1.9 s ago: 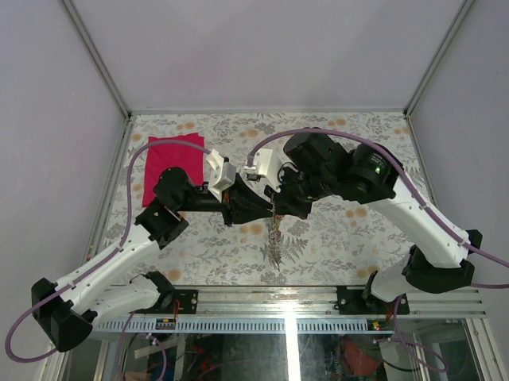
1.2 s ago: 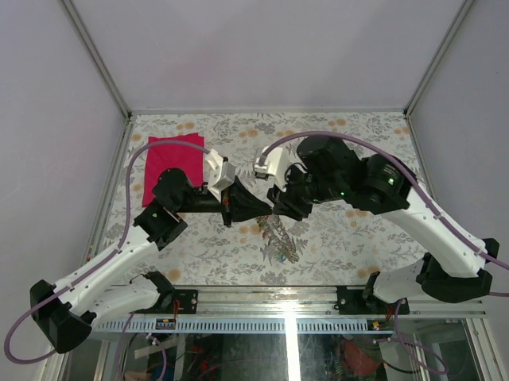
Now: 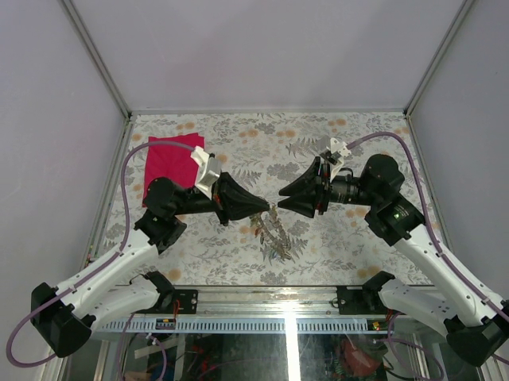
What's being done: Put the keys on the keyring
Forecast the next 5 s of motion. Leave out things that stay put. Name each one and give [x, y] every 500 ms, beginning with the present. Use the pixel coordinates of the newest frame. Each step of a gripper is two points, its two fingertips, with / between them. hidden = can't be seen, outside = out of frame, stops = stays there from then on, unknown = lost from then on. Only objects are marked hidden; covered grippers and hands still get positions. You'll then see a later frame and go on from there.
large metal keyring with keys: [271, 229] [273, 228] [271, 227] [269, 226] [273, 224] [277, 226] [279, 230] [281, 232] stops
robot's left gripper: [270, 205]/[270, 205] [269, 206]/[269, 206] [269, 205]/[269, 205] [269, 205]/[269, 205] [268, 199]/[268, 205] [270, 197]/[271, 204] [274, 200]/[275, 208] [278, 202]/[279, 210] [280, 203]/[280, 208] [281, 206]/[281, 209] [281, 208]/[281, 208]
robot's right gripper: [278, 203]/[280, 192] [277, 207]/[277, 197] [273, 209]/[272, 201] [269, 207]/[269, 206] [275, 205]/[275, 205] [281, 202]/[281, 202] [284, 207]/[284, 207] stops

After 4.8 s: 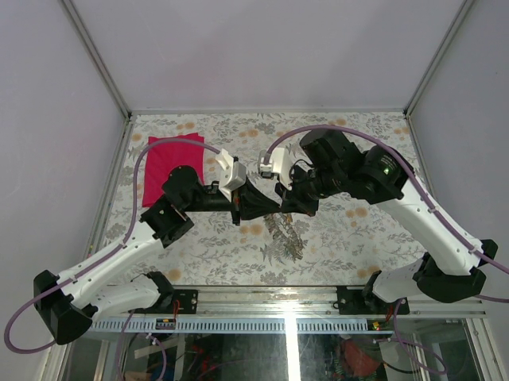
large metal keyring with keys: [285, 231] [279, 230] [276, 228] [274, 230] [273, 234] [274, 235] [274, 234] [274, 232] [274, 234] [275, 228] [273, 225]
robot's left gripper: [281, 208]/[281, 208] [276, 211]/[276, 211] [269, 205]/[269, 205] [269, 210]/[269, 210] [269, 210]/[269, 210] [269, 210]/[269, 210] [269, 210]/[269, 210] [269, 210]/[269, 210] [270, 210]/[270, 210] [271, 208]/[271, 208] [270, 204]/[270, 204]
robot's right gripper: [282, 210]/[282, 210] [285, 210]/[287, 198] [287, 194]/[291, 182] [278, 207]/[278, 196] [278, 213]/[276, 203] [275, 211]/[274, 205] [274, 208]/[274, 208] [275, 210]/[275, 210] [276, 209]/[276, 209] [274, 203]/[275, 197] [289, 212]/[293, 194]

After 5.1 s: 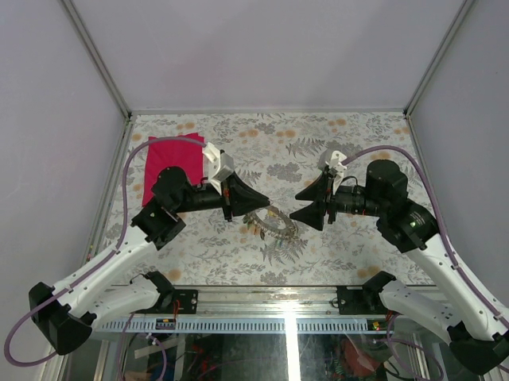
large metal keyring with keys: [271, 222] [274, 213] [268, 214] [269, 206] [267, 209] [265, 210] [264, 209] stops
robot's left gripper: [270, 201]/[270, 201] [271, 193]/[271, 193] [269, 192]/[269, 192] [267, 186]/[267, 186] [264, 192]/[264, 192] stops
robot's right gripper: [290, 214]/[295, 197] [299, 207]/[308, 191] [307, 208]/[317, 199] [306, 197]/[314, 196] [298, 196]/[304, 198] [281, 200]/[285, 201] [277, 199]/[281, 200] [275, 199]/[278, 200] [276, 199]/[276, 199] [274, 196]/[275, 196] [275, 195]/[275, 195]

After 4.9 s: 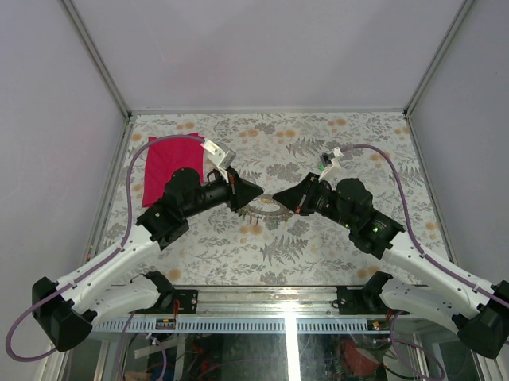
large metal keyring with keys: [265, 206] [270, 204] [277, 202] [291, 203] [305, 204] [304, 202] [304, 201] [311, 201] [311, 201] [309, 205] [298, 213]
robot's left gripper: [264, 190]/[264, 190] [262, 184]/[266, 188] [269, 186]/[274, 196] [284, 186]/[291, 197] [293, 193]/[300, 204] [300, 190]/[304, 195] [302, 188]/[304, 191] [303, 186]/[305, 188] [305, 186]/[305, 186] [306, 188]/[306, 188] [296, 194]/[296, 195]
robot's right gripper: [274, 195]/[274, 195] [277, 195]/[277, 195] [289, 184]/[289, 184] [299, 180]/[299, 180] [304, 182]/[304, 182] [304, 182]/[304, 182] [304, 182]/[304, 182] [305, 182]/[305, 182] [306, 181]/[306, 181] [307, 179]/[310, 183] [331, 178]/[337, 178]

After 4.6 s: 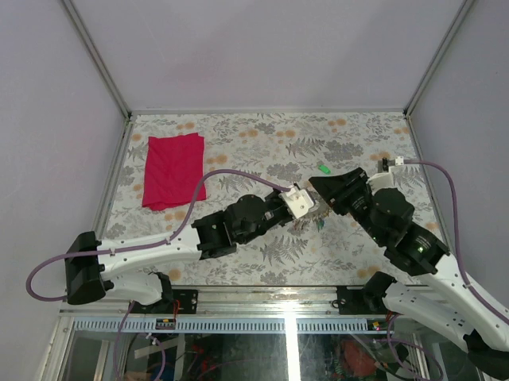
large metal keyring with keys: [308, 207] [294, 216] [281, 224] [277, 230] [275, 236] [274, 241] [274, 240] [277, 233] stops
robot's left gripper: [304, 191]/[304, 192] [289, 189]/[289, 189] [278, 201]/[278, 201] [273, 219]/[273, 219] [272, 223]/[272, 223] [272, 223]/[272, 223] [272, 220]/[272, 222] [264, 206]/[264, 214] [269, 210]/[268, 217] [273, 213]/[273, 218] [275, 209]/[275, 217]
robot's right gripper: [311, 178]/[315, 183] [326, 181]/[335, 178] [306, 202]/[311, 189] [291, 215]/[291, 208] [278, 219]/[277, 213] [276, 222]/[275, 216] [275, 221]/[275, 221] [282, 212]/[282, 212] stops

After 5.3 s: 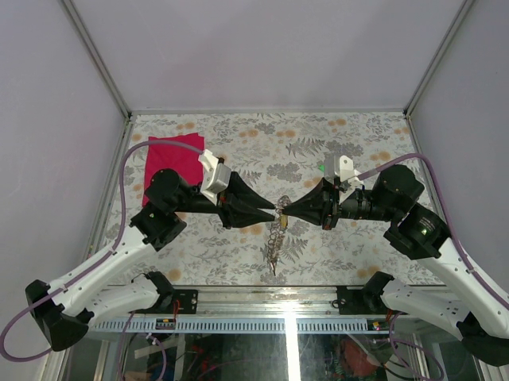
robot's left gripper: [276, 208]/[275, 216] [280, 209]/[279, 217] [283, 209]/[282, 216] [285, 208]/[285, 208] [284, 210]/[284, 210] [284, 221]/[284, 221] [284, 219]/[284, 219] [284, 221]/[284, 221] [284, 220]/[284, 220] [283, 215]/[283, 215] [285, 212]/[285, 212]
robot's right gripper: [283, 209]/[283, 209] [282, 209]/[282, 209] [283, 207]/[283, 207] [286, 206]/[286, 204] [294, 208]/[296, 199] [290, 224]/[292, 204] [284, 227]/[285, 207] [284, 213]/[284, 213] [290, 210]/[292, 202] [298, 219]/[300, 207] [286, 216]/[287, 205]

